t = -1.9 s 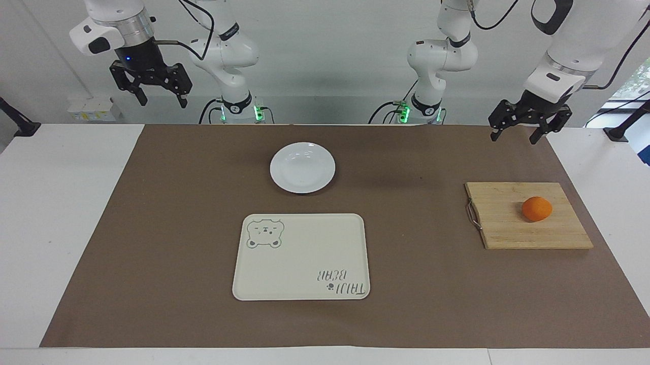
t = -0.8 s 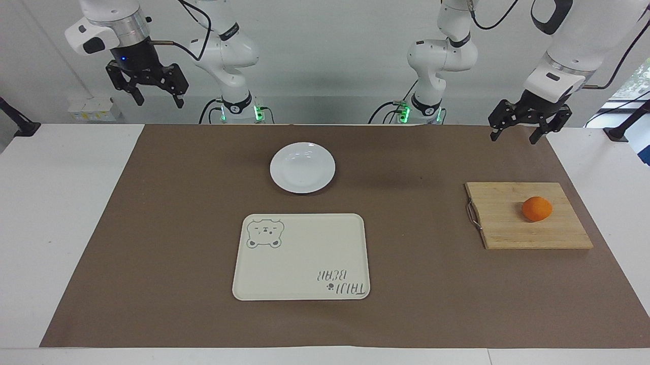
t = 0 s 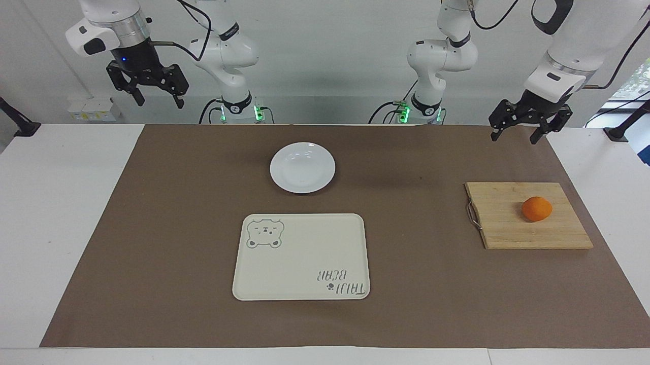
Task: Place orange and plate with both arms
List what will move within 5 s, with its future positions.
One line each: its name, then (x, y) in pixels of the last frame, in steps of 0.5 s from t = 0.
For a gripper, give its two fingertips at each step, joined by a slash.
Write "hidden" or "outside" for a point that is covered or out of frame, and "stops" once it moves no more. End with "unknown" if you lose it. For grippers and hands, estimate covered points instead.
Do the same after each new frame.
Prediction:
robot's left gripper: (497, 138)/(533, 141) (497, 138)/(533, 141) (497, 139)/(533, 141) (502, 139)/(538, 141) (521, 156)/(556, 157) (530, 187)/(563, 189) (533, 209)/(563, 211) (531, 215)/(560, 217) (528, 214)/(557, 216) (530, 213)/(559, 215) (527, 212)/(553, 214)

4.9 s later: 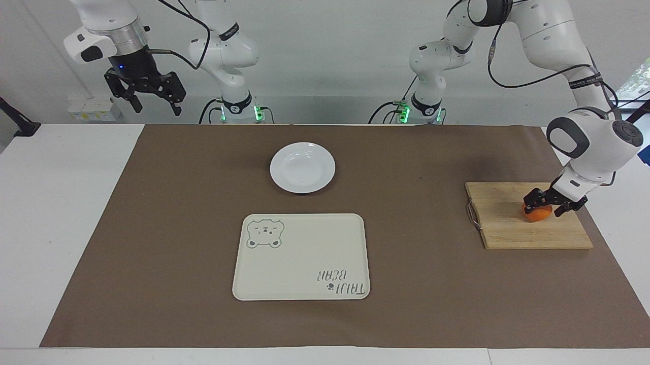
orange: (537, 209) (533, 210) (490, 210) (395, 197) (316, 169) (307, 162) stops
robot's left gripper: (527, 211)/(555, 214) (528, 212)/(551, 214) (483, 213)/(507, 219) (379, 199)/(402, 205) (306, 171)/(326, 178) (292, 165)/(311, 171) (293, 166)/(317, 174) (344, 178)/(373, 185) (422, 179)/(454, 187) (474, 149)/(512, 156) (486, 136)/(524, 142)
robot's right gripper: (141, 110)/(177, 113) (140, 110)/(177, 113) (141, 111)/(177, 114) (141, 111)/(177, 114) (142, 112)/(178, 115) (142, 112)/(178, 115) (144, 113)/(180, 116) (187, 144)/(220, 142) (238, 177)/(265, 170) (255, 177)/(277, 168) (265, 174)/(285, 166)

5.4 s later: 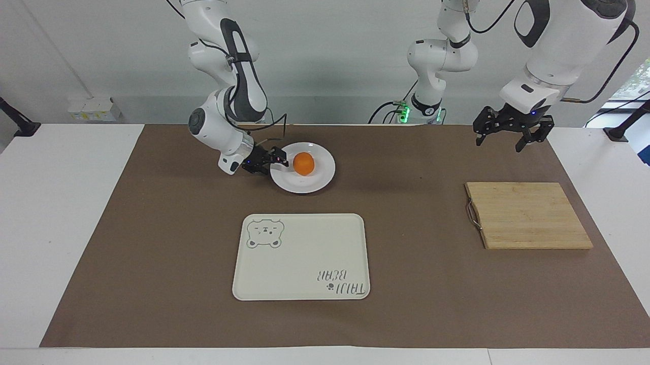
orange: (304, 163) (305, 163) (307, 163) (308, 165) (312, 169) (315, 178) (318, 198) (323, 221) (320, 245) (319, 257) (319, 257)
white plate: (303, 167) (304, 167) (305, 168) (306, 170) (305, 172) (302, 176) (301, 191) (305, 215) (305, 235) (306, 246) (304, 248)
robot's right gripper: (267, 173)/(286, 165) (273, 171)/(285, 166) (279, 169)/(282, 168) (280, 170)/(282, 170) (280, 172)/(282, 171) (273, 172)/(275, 171) (275, 181)/(277, 180) (276, 212)/(277, 211) (277, 237)/(279, 237) (277, 240)/(278, 240) (275, 244)/(276, 243)

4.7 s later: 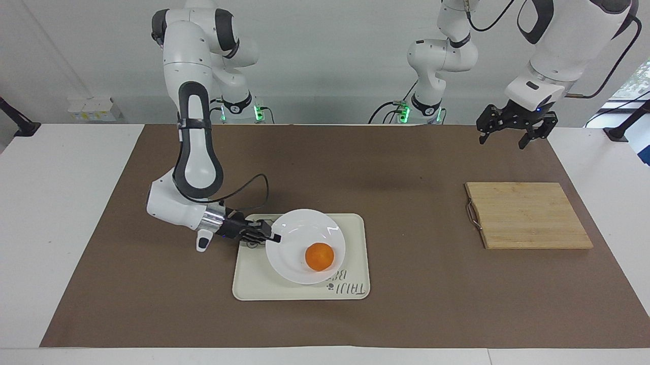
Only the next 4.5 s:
orange: (319, 257) (319, 258) (305, 261) stops
robot's right gripper: (276, 242)/(278, 241) (272, 245)/(277, 242) (246, 242)/(266, 234) (201, 223)/(231, 218) (170, 183)/(203, 186) (143, 134)/(177, 138) (137, 113)/(174, 116) stops

